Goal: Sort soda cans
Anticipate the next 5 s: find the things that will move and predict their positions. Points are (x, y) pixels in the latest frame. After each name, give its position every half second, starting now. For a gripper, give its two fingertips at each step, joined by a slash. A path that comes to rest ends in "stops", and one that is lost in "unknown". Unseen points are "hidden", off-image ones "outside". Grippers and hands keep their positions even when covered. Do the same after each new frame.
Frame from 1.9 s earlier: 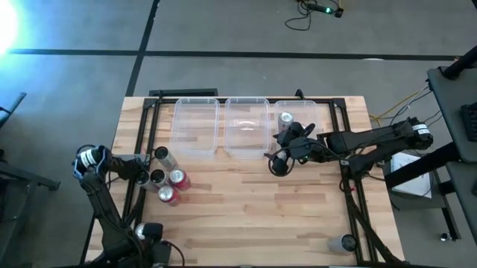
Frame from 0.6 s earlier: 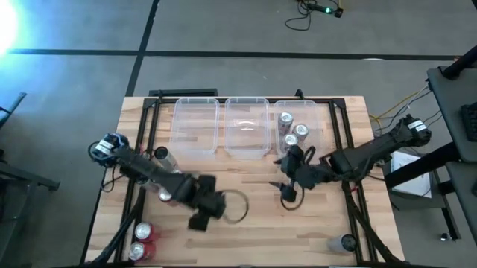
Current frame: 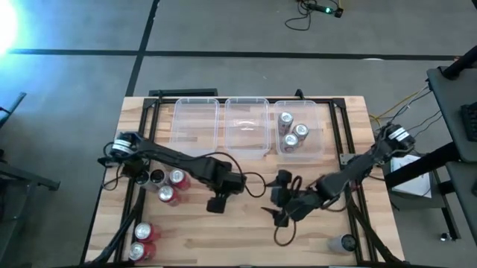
silver can: hidden (230, 194) (231, 194) (232, 194) (233, 193) (241, 187) (271, 161) (295, 140) (302, 140) stops
robot's left gripper: (226, 185)/(223, 199) (222, 182)/(217, 200) (213, 175)/(212, 192) (224, 175)/(224, 192) (228, 175)/(229, 192) (221, 168)/(224, 185) (216, 164)/(220, 181) (224, 169)/(228, 187) stops
robot's right gripper: (261, 206)/(263, 187) (249, 210)/(252, 191) (232, 203)/(234, 183) (231, 199)/(233, 180) (233, 199)/(236, 181) (235, 197)/(237, 182) (257, 176)/(262, 160) (298, 136)/(309, 125) (298, 144)/(309, 136) (295, 143)/(307, 136) (293, 140)/(306, 135)

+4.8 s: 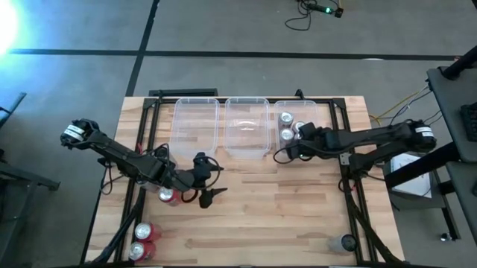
gray can with black top: hidden hidden hidden hidden hidden (162, 179) (162, 179) (162, 179) (172, 181) (185, 183) (198, 185)
robot's left gripper: (224, 171)/(227, 188) (223, 173)/(226, 191) (214, 174)/(216, 192) (171, 159)/(177, 176) (158, 164)/(160, 181) (158, 169)/(158, 186) (161, 172)/(161, 189) (161, 174)/(162, 185) (156, 167)/(157, 178) (159, 165)/(160, 177) (194, 176)/(193, 189)
robot's right gripper: (294, 141)/(307, 136) (292, 140)/(306, 135) (290, 139)/(303, 133) (276, 133)/(290, 123) (265, 157)/(277, 144) (257, 163)/(269, 148) (256, 162)/(268, 148) (257, 164)/(267, 151) (258, 166)/(266, 155) (258, 168)/(266, 157) (253, 175)/(261, 162)

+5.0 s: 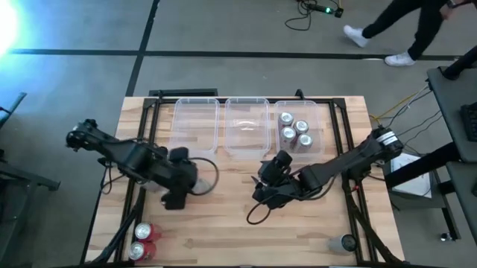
gray can with black top: (198, 185) hidden hidden (223, 191) (223, 191) hidden hidden (227, 152) hidden hidden hidden
robot's left gripper: (194, 176)/(193, 189) (216, 183)/(215, 195) (222, 185)/(220, 197) (218, 179)/(216, 196) (199, 169)/(201, 186) (190, 168)/(193, 184) (170, 170)/(173, 185) (165, 154)/(169, 169) (170, 151)/(174, 166) (169, 147)/(174, 163) (170, 145)/(175, 161)
robot's right gripper: (253, 175)/(261, 162) (253, 185)/(261, 170) (250, 193)/(257, 177) (239, 199)/(244, 179) (226, 198)/(223, 179) (221, 200)/(215, 182) (220, 198)/(216, 185) (222, 176)/(219, 161) (237, 115)/(242, 103) (235, 119)/(241, 110) (234, 118)/(241, 108)

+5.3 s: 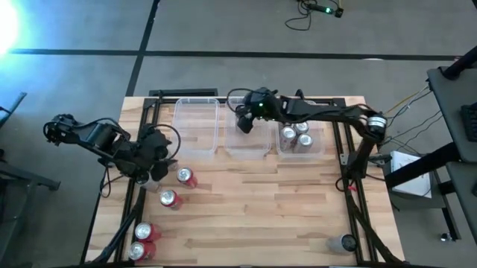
gray can with black top: (342, 243) (342, 243) (342, 243) (342, 243) (342, 243) (339, 242) (322, 233) (305, 224) (263, 152) (257, 123) (255, 120)
robot's left gripper: (172, 145)/(177, 160) (200, 166)/(198, 186) (213, 177)/(211, 196) (228, 187)/(229, 204) (238, 189)/(242, 206) (235, 187)/(240, 203) (225, 179)/(229, 195) (203, 159)/(207, 176) (177, 146)/(183, 160) (168, 141)/(174, 154) (166, 142)/(172, 155)
robot's right gripper: (236, 115)/(245, 102) (251, 168)/(253, 148) (283, 238)/(280, 214) (334, 261)/(329, 238) (353, 257)/(345, 234) (350, 255)/(342, 233) (348, 252)/(343, 233) (314, 232)/(311, 217) (269, 151)/(270, 137) (257, 129)/(259, 118) (256, 128)/(258, 117)

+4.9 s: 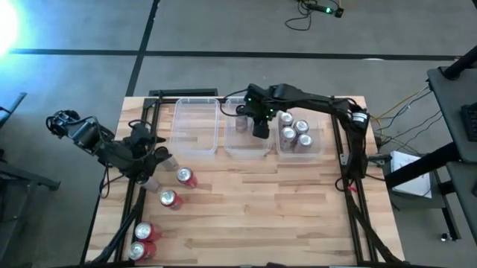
gray can with black top: (166, 159) (166, 159) (166, 159) (166, 159) (166, 159) (166, 159) (166, 159) (165, 159) (162, 161) (158, 156) (181, 146)
robot's left gripper: (167, 142)/(172, 155) (166, 142)/(171, 156) (164, 144)/(168, 157) (156, 144)/(161, 158) (157, 147)/(162, 162) (157, 147)/(164, 161) (159, 148)/(168, 159) (161, 148)/(171, 159) (160, 150)/(165, 159) (152, 141)/(156, 152) (174, 133)/(175, 147)
robot's right gripper: (256, 127)/(259, 117) (255, 127)/(257, 116) (255, 126)/(259, 111) (252, 133)/(256, 117) (249, 155)/(250, 138) (246, 157)/(246, 140) (246, 157)/(246, 140) (246, 158)/(246, 141) (246, 159)/(246, 142) (246, 158)/(246, 143) (252, 160)/(253, 147)

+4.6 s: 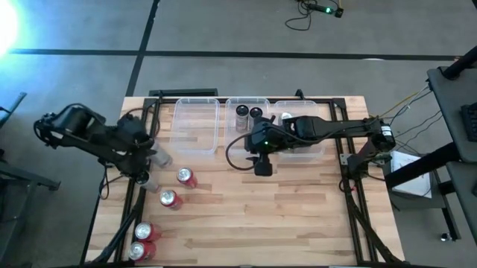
gray can with black top: (157, 154) (187, 144) (217, 134) (236, 127) hidden hidden hidden hidden (240, 133) stops
robot's left gripper: (153, 140)/(157, 151) (183, 133)/(185, 147) (215, 118)/(217, 131) (237, 117)/(238, 128) (241, 122)/(243, 132) (241, 123)/(244, 133) (241, 123)/(244, 134) (235, 118)/(239, 132) (214, 126)/(216, 143) (170, 155)/(172, 172) (148, 166)/(149, 182)
robot's right gripper: (247, 158)/(247, 144) (253, 161)/(254, 148) (268, 168)/(270, 156) (275, 173)/(278, 161) (273, 177)/(276, 165) (271, 178)/(274, 166) (273, 183)/(275, 169) (271, 189)/(274, 171) (263, 190)/(265, 172) (257, 185)/(259, 167) (253, 185)/(256, 165)

